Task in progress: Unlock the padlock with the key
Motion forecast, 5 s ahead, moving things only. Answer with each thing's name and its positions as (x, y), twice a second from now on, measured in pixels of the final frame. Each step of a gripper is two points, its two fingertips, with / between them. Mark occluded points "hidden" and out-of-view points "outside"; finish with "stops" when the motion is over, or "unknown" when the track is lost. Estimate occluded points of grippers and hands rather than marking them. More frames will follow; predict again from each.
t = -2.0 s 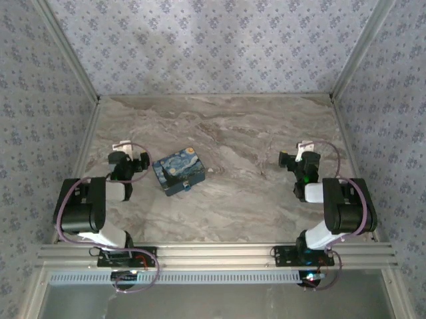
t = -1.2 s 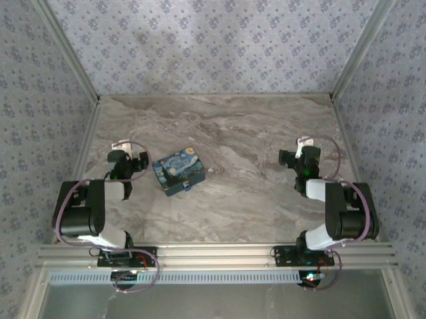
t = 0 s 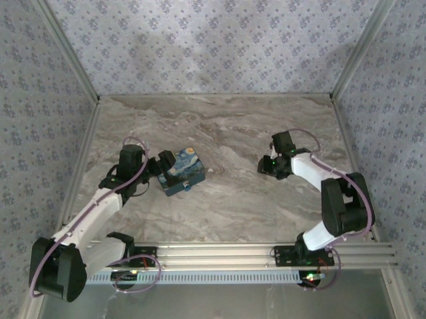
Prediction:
small silver keys on a ring: (262, 174) hidden hidden (255, 160) (237, 152) (234, 152) (230, 144) (229, 143) (227, 141) (226, 140) (225, 138)
robot's left gripper: (155, 166)/(172, 157) (156, 169)/(172, 158) (155, 170)/(171, 159) (162, 162)/(178, 153) (198, 135)/(206, 131) (215, 139)/(221, 137) (220, 137)/(225, 134) (223, 135)/(228, 133) (226, 136)/(228, 135) (225, 135)/(226, 135) (221, 136)/(225, 134)
robot's right gripper: (261, 169)/(269, 172) (261, 172)/(267, 173) (262, 172)/(263, 172) (253, 154)/(254, 154) (237, 146)/(237, 146) (232, 147)/(232, 146) (228, 138)/(228, 138) (227, 136)/(227, 136) (225, 136)/(225, 136) stops

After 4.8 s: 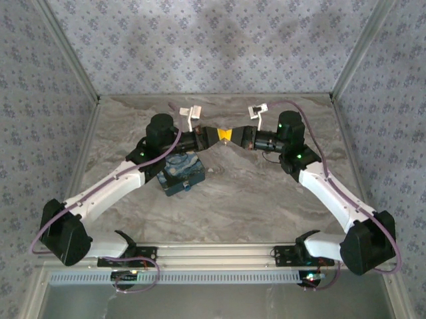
small silver keys on a ring: (225, 139) (225, 137) (226, 131) (225, 123) (223, 119) (224, 121) (224, 126) (224, 131) stops
robot's left gripper: (224, 134)/(225, 134) (220, 138)/(225, 135) (219, 139)/(224, 135) (221, 130)/(223, 127) (225, 133)/(225, 125) (227, 128)/(222, 117) (227, 128)/(223, 118) (230, 128)/(226, 117) (232, 130)/(226, 116) (232, 133)/(227, 118) (231, 131)/(227, 120)
robot's right gripper: (224, 135)/(224, 135) (225, 132)/(225, 132) (227, 125)/(227, 125) (225, 113)/(225, 113) (221, 110)/(221, 110) (225, 114)/(225, 114) (226, 118)/(226, 118) (222, 126)/(222, 126) (226, 122)/(227, 121) (227, 118)/(227, 118) (226, 122)/(226, 122)

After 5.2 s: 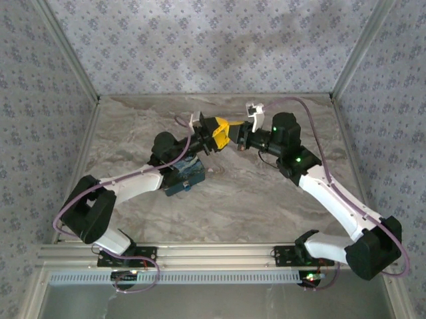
small silver keys on a ring: (223, 133) (225, 134) (226, 136) (223, 136) (222, 137) (220, 139) (222, 145) (204, 178) hidden hidden hidden
robot's left gripper: (231, 132)/(227, 122) (230, 132)/(228, 126) (230, 133)/(229, 128) (225, 131)/(224, 127) (222, 129)/(222, 128) (221, 136)/(222, 134) (218, 139)/(221, 134) (193, 159)/(202, 152) (173, 177)/(183, 170) (169, 178)/(180, 170) (169, 179)/(180, 170)
robot's right gripper: (225, 127)/(225, 127) (227, 130)/(227, 130) (229, 131)/(229, 131) (230, 134)/(230, 134) (226, 138)/(231, 137) (220, 139)/(224, 137) (222, 141)/(227, 140) (212, 177)/(218, 176) (193, 181)/(200, 178) (193, 187)/(201, 183) (197, 187)/(199, 186)

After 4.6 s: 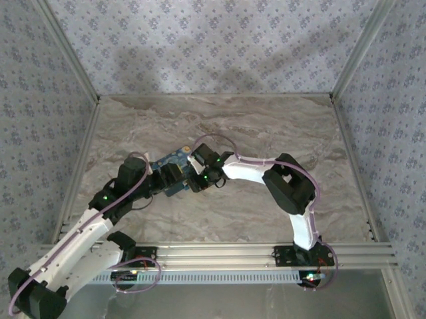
small silver keys on a ring: hidden hidden (210, 161) (217, 152) (220, 148) (227, 142) (230, 138) (228, 138) stops
robot's left gripper: (169, 178)/(180, 170) (169, 179)/(180, 170) (174, 177)/(185, 168) (193, 152)/(202, 144) (212, 141)/(218, 134) (225, 141)/(228, 139) (228, 143)/(231, 141) (229, 145)/(230, 144) (226, 146)/(226, 146) (225, 147)/(225, 147) (221, 146)/(227, 145)
robot's right gripper: (194, 187)/(201, 183) (198, 187)/(199, 187) (208, 169)/(209, 169) (220, 147)/(221, 147) (223, 145)/(223, 144) (228, 136)/(228, 136) stops

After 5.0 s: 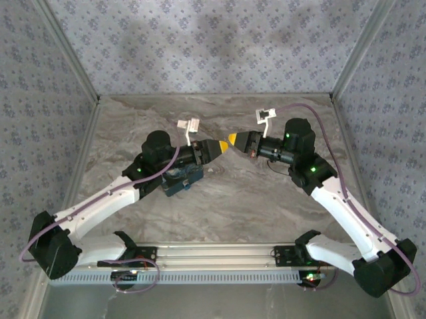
small silver keys on a ring: (227, 141) (227, 141) (226, 141) (226, 141) (226, 144) (226, 147) (226, 150) (226, 150) (223, 146) (221, 139) (225, 137)
robot's left gripper: (221, 146)/(227, 145) (223, 145)/(228, 144) (226, 144)/(228, 144) (226, 145)/(227, 145) (226, 147)/(226, 147) (224, 148)/(224, 148) (227, 152)/(227, 152) (227, 153)/(227, 153) (215, 144)/(219, 144) (213, 138)/(218, 133) (222, 137)/(224, 125)
robot's right gripper: (230, 137)/(230, 137) (229, 136)/(229, 136) (229, 137)/(229, 137) (229, 136)/(229, 136) (229, 136)/(229, 136) (237, 137)/(241, 138) (227, 148)/(228, 147) (227, 146)/(227, 146) (229, 141)/(229, 141) (228, 139)/(228, 139) (230, 130)/(230, 129)

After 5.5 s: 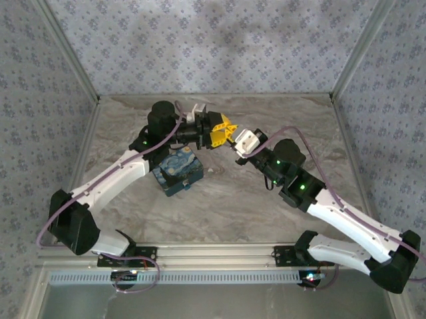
small silver keys on a ring: (228, 135) (225, 135) (221, 134) (219, 135) (220, 138) (222, 139) (220, 139) (218, 140) (216, 139) stops
robot's left gripper: (229, 134)/(230, 123) (230, 128)/(230, 127) (226, 128)/(226, 128) (222, 130)/(222, 130) (221, 130)/(221, 130) (223, 127)/(223, 127) (222, 126)/(222, 126) (220, 126)/(220, 126) (218, 127)/(218, 127) (217, 128)/(217, 128) (213, 126)/(213, 126)
robot's right gripper: (228, 129)/(228, 129) (225, 132)/(226, 132) (224, 145)/(232, 135) (244, 130)/(251, 129) (228, 132)/(232, 132) (221, 134)/(224, 134) (220, 134)/(221, 134) stops

